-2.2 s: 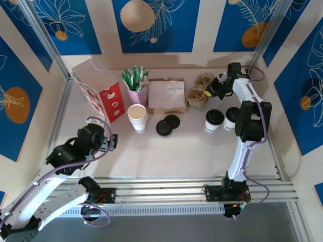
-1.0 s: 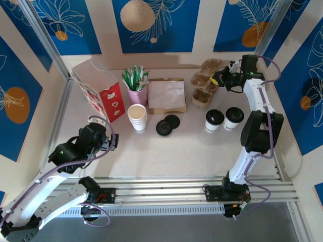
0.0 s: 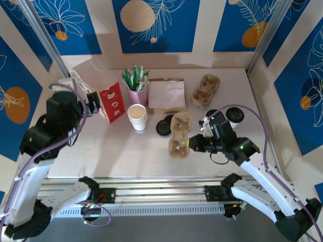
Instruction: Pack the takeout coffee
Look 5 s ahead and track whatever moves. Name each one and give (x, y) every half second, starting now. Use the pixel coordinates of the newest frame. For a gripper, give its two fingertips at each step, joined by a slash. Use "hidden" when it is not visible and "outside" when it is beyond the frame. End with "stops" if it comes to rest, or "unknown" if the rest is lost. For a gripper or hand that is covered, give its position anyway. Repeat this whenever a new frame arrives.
brown pulp cup carrier: (180, 135) (181, 150) (180, 154) (193, 149) (200, 147) (204, 148) (206, 149) stops
red and white paper bag: (99, 91) (99, 91) (99, 91) (99, 91) (99, 93) (97, 96) (93, 102) (84, 110) (82, 111) (71, 130) (69, 140)
robot's left gripper: (66, 98)/(91, 94) (55, 95)/(73, 83) (62, 85)/(74, 73) (67, 83)/(74, 74) (69, 79)/(72, 76) (73, 78)/(73, 78) (73, 80)/(73, 80) (70, 81)/(70, 81) (60, 85)/(60, 85) (50, 103)/(50, 103) (49, 109)/(50, 109)
robot's right gripper: (188, 142)/(189, 142) (188, 157)/(189, 157) (187, 161)/(188, 161) (197, 155)/(197, 155) (206, 155)/(206, 155) (206, 155)/(207, 156) (204, 151)/(210, 158) (202, 143)/(211, 152) (178, 139)/(189, 141) (150, 152)/(154, 152) (140, 144)/(141, 144)

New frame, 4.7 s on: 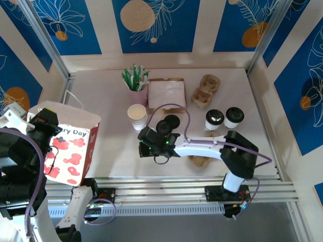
red and white paper bag: (65, 143) (72, 138) (68, 138) (68, 137) (69, 137) (70, 137) (71, 136) (78, 135) (92, 134) (111, 132) (120, 135)
stack of white paper cups: (138, 118) (138, 118) (138, 118) (138, 118) (138, 117) (139, 113) (139, 107) stops
robot's left gripper: (49, 107)/(49, 107) (49, 110)/(49, 110) (48, 111)/(49, 111) (48, 112)/(49, 112) (49, 112)/(49, 112) (48, 112)/(49, 112) (49, 114)/(49, 114) (52, 113)/(52, 113) (76, 109)/(76, 109) (89, 102)/(89, 102) (99, 108)/(99, 108)
robot's right gripper: (142, 150)/(143, 149) (139, 142)/(139, 142) (138, 141)/(138, 141) (134, 138)/(134, 138) (134, 135)/(134, 135) (134, 129)/(134, 129) (134, 122)/(134, 122) (137, 127)/(137, 127) (146, 134)/(148, 135) (163, 143)/(164, 144) (165, 135)/(166, 136)

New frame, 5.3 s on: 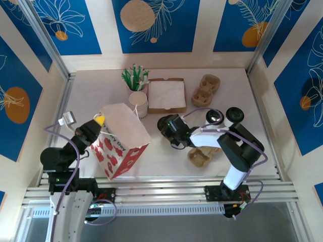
red and white paper bag: (120, 141) (122, 143) (124, 146) (131, 145) (137, 144) (143, 144) (146, 143) (148, 143) stops
robot's left gripper: (104, 116)/(104, 116) (106, 122)/(106, 122) (108, 130)/(108, 130) (108, 131)/(108, 131) (108, 134)/(108, 134) (108, 135)/(108, 135) (110, 135)/(110, 135) (110, 135)/(110, 135) (111, 136)/(111, 136) (112, 139)/(112, 139) (114, 141)/(114, 140)
robot's right gripper: (164, 132)/(168, 135) (158, 121)/(172, 125) (143, 124)/(160, 119) (129, 130)/(143, 121) (144, 118)/(145, 118) (169, 116)/(169, 116) (177, 118)/(177, 118) (178, 118)/(178, 118) (179, 120)/(180, 120) (177, 125)/(178, 125) (173, 127)/(173, 127)

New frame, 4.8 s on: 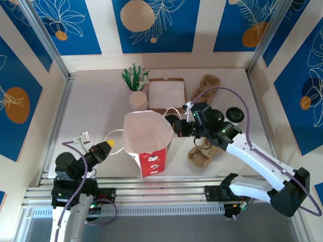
robot's left gripper: (113, 141)/(113, 141) (113, 139)/(114, 138) (111, 134)/(113, 131) (108, 125)/(111, 122) (96, 115)/(102, 116) (82, 127)/(97, 123) (83, 129)/(99, 126) (83, 129)/(99, 126) (83, 129)/(99, 126) (85, 128)/(100, 126) (87, 128)/(103, 125)
robot's right gripper: (174, 127)/(174, 127) (173, 126)/(177, 126) (172, 122)/(180, 121) (170, 117)/(180, 116) (181, 104)/(195, 103) (193, 133)/(210, 134) (196, 147)/(209, 147) (200, 148)/(212, 148) (199, 151)/(211, 150) (193, 146)/(205, 145) (199, 146)/(213, 147)

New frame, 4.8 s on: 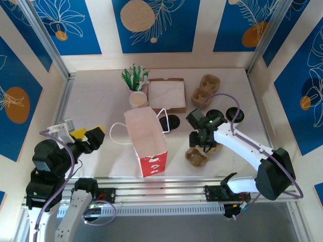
brown pulp cup carrier: (204, 149) (204, 149) (200, 150) (197, 151) (196, 151) (194, 152) (193, 153) (195, 145) (199, 121) (185, 110) (160, 119)
robot's left gripper: (86, 128)/(102, 125) (88, 128)/(103, 125) (89, 127)/(104, 125) (89, 127)/(104, 124) (90, 126)/(104, 124) (90, 126)/(105, 124) (90, 126)/(105, 123) (90, 126)/(105, 123) (93, 125)/(107, 123) (102, 127)/(111, 125) (108, 128)/(113, 127)
robot's right gripper: (195, 143)/(208, 143) (196, 151)/(209, 151) (186, 155)/(198, 154) (192, 149)/(205, 148) (191, 152)/(204, 151) (189, 154)/(200, 152) (189, 155)/(198, 154) (193, 150)/(201, 149) (200, 123)/(207, 121) (184, 115)/(192, 108) (160, 127)/(164, 116)

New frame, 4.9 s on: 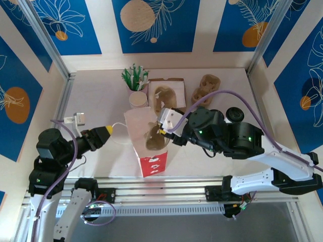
brown pulp cup carrier: (161, 118) (152, 123) (147, 127) (146, 129) (146, 130) (145, 131) (145, 133) (146, 136) (148, 137) (149, 138) (150, 140)
robot's left gripper: (107, 128)/(112, 126) (111, 127)/(114, 126) (113, 126)/(115, 125) (115, 124)/(115, 124) stops
robot's right gripper: (162, 125)/(166, 115) (152, 131)/(154, 120) (150, 130)/(150, 120) (149, 134)/(148, 124) (146, 128)/(147, 120) (146, 127)/(147, 118) (149, 130)/(149, 122) (149, 136)/(148, 128) (151, 135)/(150, 127) (153, 138)/(152, 129) (152, 142)/(152, 134)

